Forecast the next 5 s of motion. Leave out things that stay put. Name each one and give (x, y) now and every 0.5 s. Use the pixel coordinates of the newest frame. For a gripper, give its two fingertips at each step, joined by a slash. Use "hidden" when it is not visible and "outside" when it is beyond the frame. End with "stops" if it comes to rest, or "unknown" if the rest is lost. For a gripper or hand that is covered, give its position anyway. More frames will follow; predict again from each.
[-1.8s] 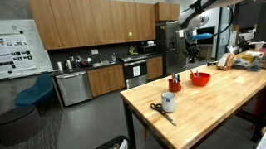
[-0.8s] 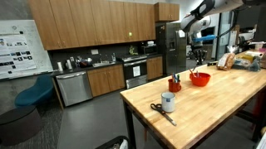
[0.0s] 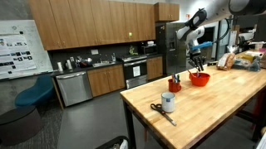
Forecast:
green-capped marker: (177, 82) (177, 82) (177, 82) (177, 82) (177, 82) (177, 82) (178, 80) (179, 78) (180, 77) (184, 72) (188, 67)
black-capped marker: (175, 81) (175, 81) (175, 81) (175, 81) (175, 81) (175, 81) (176, 79) (178, 77) (179, 76) (183, 71) (187, 66)
gripper: (203, 71)/(201, 72) (202, 68)/(194, 70) (191, 69)/(181, 70) (187, 73)/(177, 73) (186, 76)/(176, 75) (184, 77)/(176, 77) (180, 78)/(178, 78) (179, 76)/(178, 76) (180, 70)/(179, 70) (181, 61)/(180, 61) (186, 56)/(185, 56)

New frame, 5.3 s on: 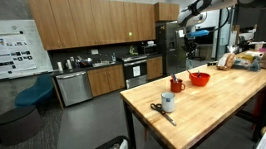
green-capped marker: (191, 63) (193, 66) (196, 77) stops
black-capped marker: (190, 62) (193, 66) (198, 73) (201, 76) stops
gripper: (191, 56)/(189, 57) (193, 60)/(192, 60) (195, 63)/(191, 65) (193, 62)/(185, 64) (185, 66)/(177, 68) (182, 73)/(174, 74) (180, 73)/(174, 74) (176, 75)/(173, 75) (174, 75)/(172, 76) (173, 77)/(172, 78) (173, 78)/(172, 78)

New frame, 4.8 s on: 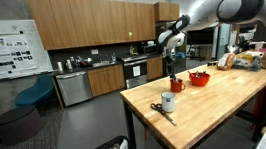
blue-capped marker: (176, 81) (176, 81) (177, 79) (177, 74) (177, 68) (179, 62) (185, 63) (190, 63) (192, 65) (194, 67) (196, 72)
red pen: (175, 82) (175, 82) (175, 80) (175, 76) (175, 70) (177, 65) (182, 65) (187, 65) (190, 67) (192, 69) (194, 72)
gripper: (173, 78)/(172, 78) (173, 78)/(173, 78) (173, 75)/(173, 75) (173, 70)/(173, 70) (173, 64)/(173, 64) (176, 58)/(175, 57) (182, 58)/(181, 58) (187, 57)/(186, 57) (191, 58)/(190, 58) (192, 61)/(191, 61) (194, 64)/(192, 65)

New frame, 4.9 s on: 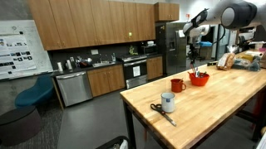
thin brown pen: (178, 84) (178, 84) (178, 84) (178, 84) (178, 84) (178, 84) (178, 84) (178, 83) (181, 78) (186, 69) (191, 60)
gripper: (193, 64)/(192, 64) (193, 65)/(189, 65) (186, 63)/(181, 63) (185, 66)/(180, 65) (188, 70)/(180, 68) (189, 75)/(179, 73) (189, 80)/(180, 79) (186, 82)/(183, 81) (184, 79)/(183, 79) (185, 69)/(184, 68) (195, 58)/(194, 58)

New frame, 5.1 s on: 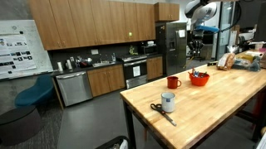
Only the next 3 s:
thin brown pen: (192, 59) (194, 62) (197, 64) (197, 69) (198, 74) (199, 77) (199, 77)
gripper: (196, 57)/(196, 57) (203, 55)/(202, 55) (205, 58)/(204, 58) (202, 65)/(201, 65) (201, 66)/(198, 66) (200, 64)/(191, 65) (194, 64)/(183, 64)

